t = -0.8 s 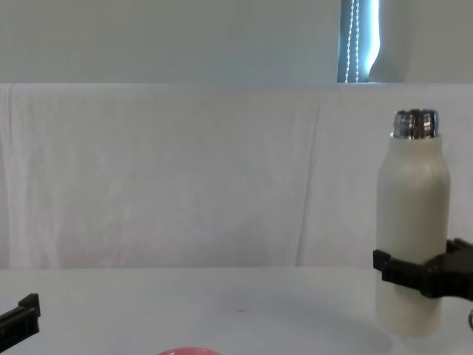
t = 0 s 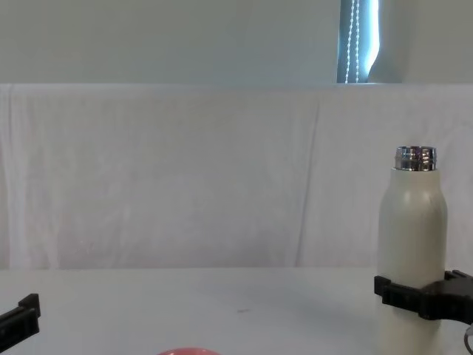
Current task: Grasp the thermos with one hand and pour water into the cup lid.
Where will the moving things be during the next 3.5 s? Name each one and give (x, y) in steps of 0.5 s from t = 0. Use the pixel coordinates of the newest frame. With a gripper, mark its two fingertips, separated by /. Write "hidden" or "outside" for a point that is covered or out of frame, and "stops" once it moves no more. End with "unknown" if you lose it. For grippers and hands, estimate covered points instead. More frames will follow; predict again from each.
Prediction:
right gripper: (377, 285)/(426, 274) (377, 286)/(427, 275) (378, 287)/(429, 275) (382, 285)/(433, 272) (396, 287)/(446, 275) (411, 285)/(462, 274) (405, 294)/(458, 280) (399, 302)/(453, 286)

